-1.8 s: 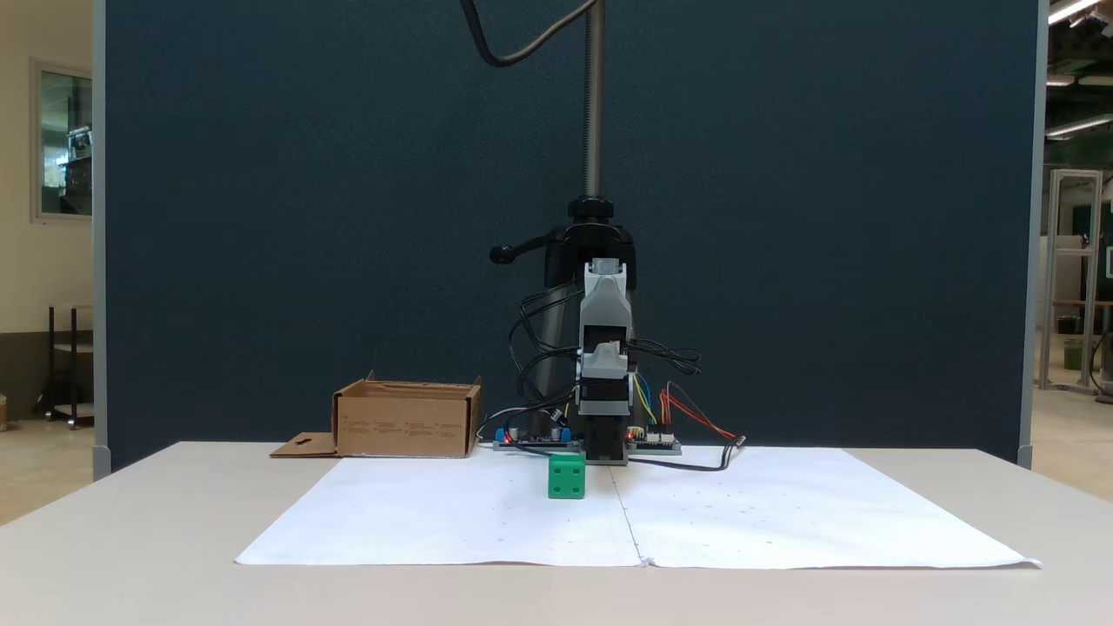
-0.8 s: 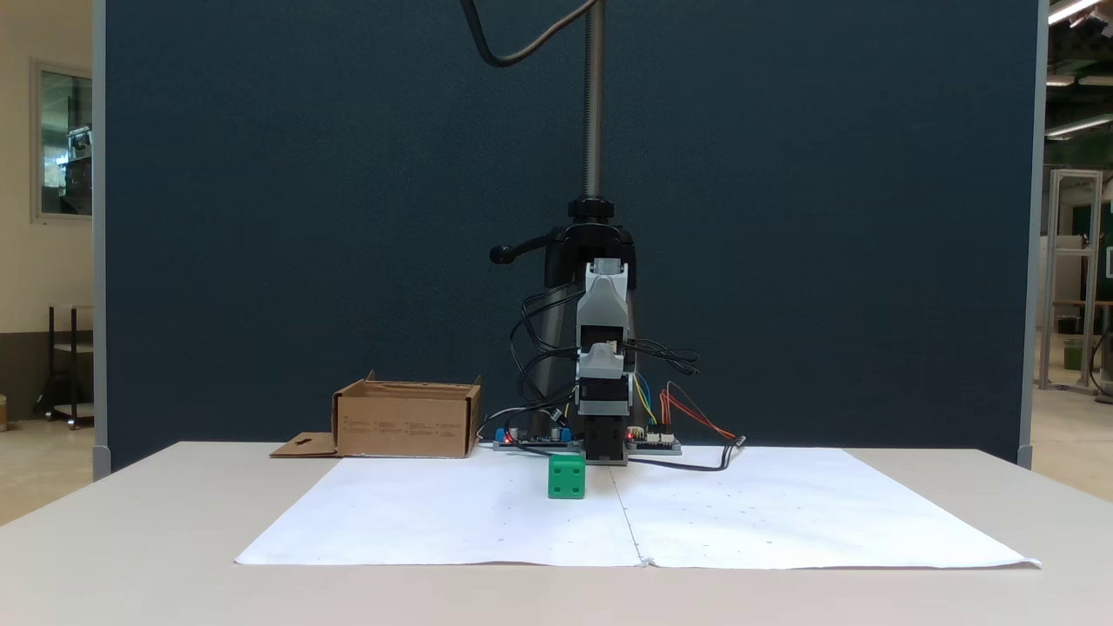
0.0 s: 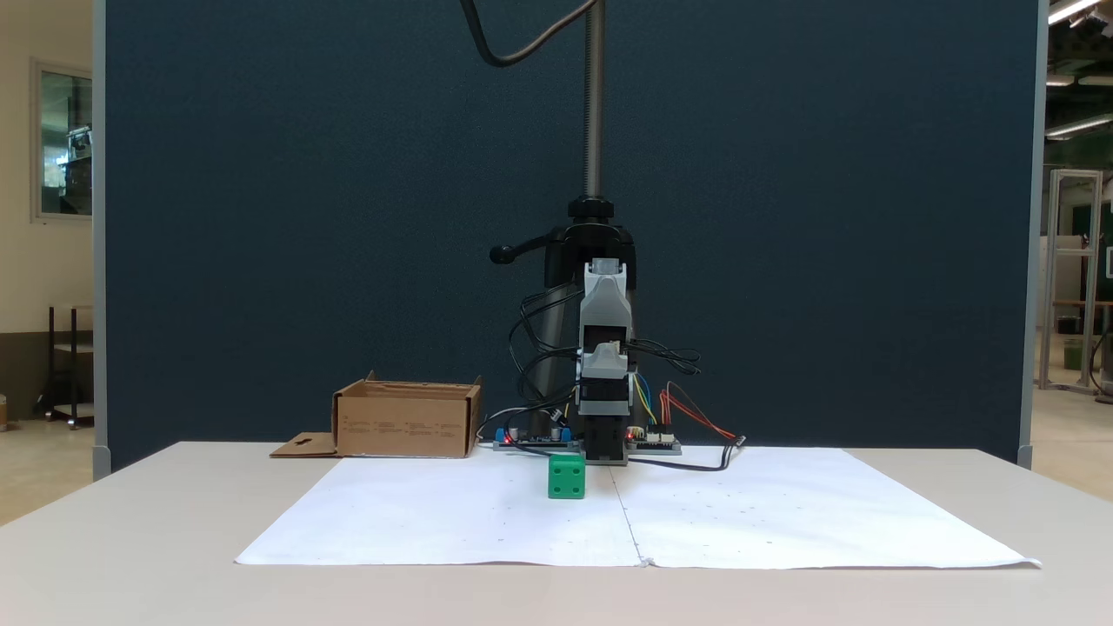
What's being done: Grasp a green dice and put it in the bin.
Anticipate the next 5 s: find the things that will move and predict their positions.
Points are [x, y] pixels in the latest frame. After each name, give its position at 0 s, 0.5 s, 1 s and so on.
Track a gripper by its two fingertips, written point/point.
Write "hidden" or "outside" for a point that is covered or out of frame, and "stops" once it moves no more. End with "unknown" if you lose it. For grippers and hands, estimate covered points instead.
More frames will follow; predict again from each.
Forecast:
robot gripper: [607, 278]/[605, 346] [606, 304]/[604, 379] [606, 327]/[604, 387] [607, 349]/[605, 386] [609, 370]/[605, 384] [586, 389]/[588, 389] [579, 389]/[583, 391] [582, 406]/[585, 405] [577, 421]/[581, 421] [569, 431]/[574, 432] [563, 438]/[568, 439]

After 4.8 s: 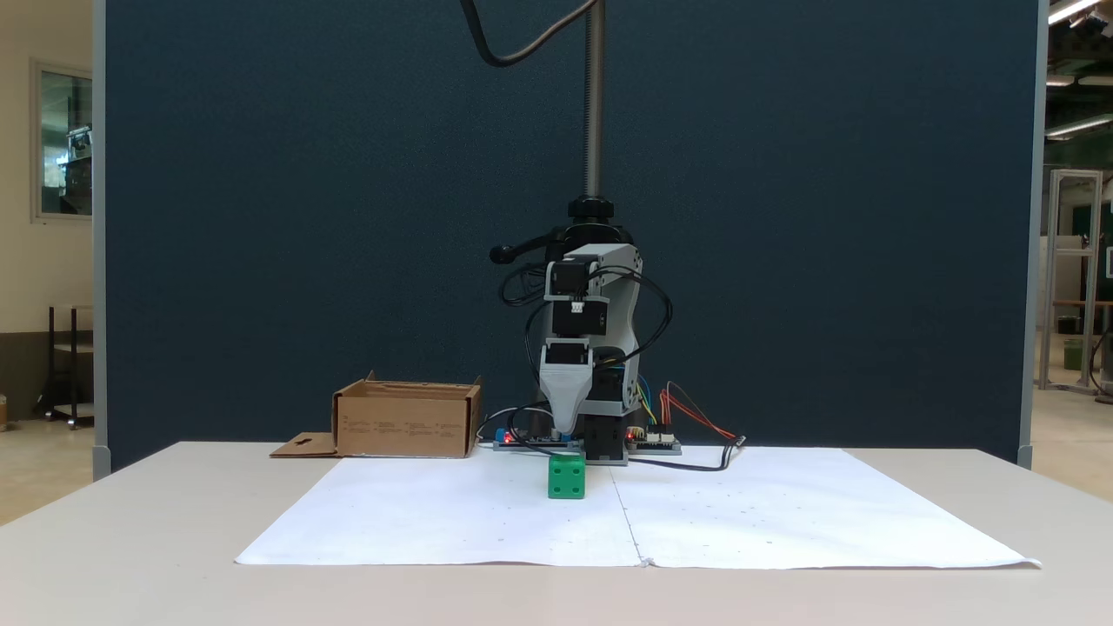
green dice: [567, 476] [567, 476] [567, 476] [567, 476] [567, 476] [567, 476] [567, 476] [535, 415] [483, 354] [424, 350] hidden
robot gripper: [563, 433]/[569, 435] [562, 445]/[568, 444] [561, 459]/[567, 456] [560, 475]/[565, 470] [558, 494]/[567, 485] [558, 504]/[567, 490] [558, 499]/[567, 487] [519, 431]/[540, 427] [458, 364]/[493, 369] [398, 353]/[440, 363] [380, 342]/[424, 361]

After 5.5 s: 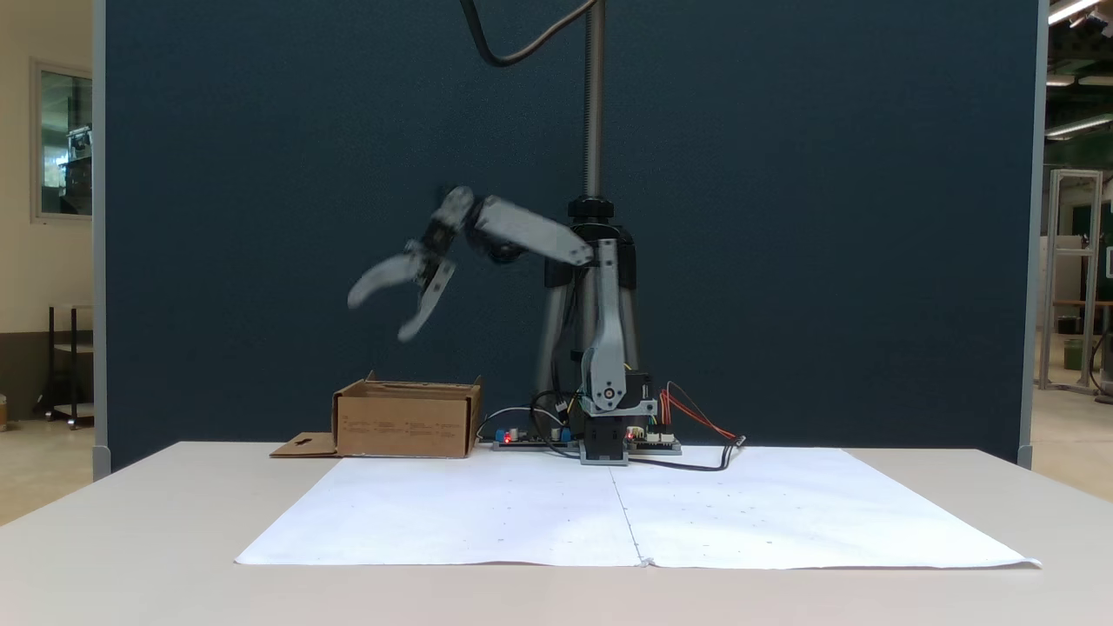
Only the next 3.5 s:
robot gripper: [351, 306]/[402, 339] [444, 292]/[482, 343] [590, 332]/[595, 388] [600, 396]/[602, 436] [610, 460]/[609, 484] [612, 374]/[612, 440] [614, 295]/[614, 365] [614, 275]/[614, 341]

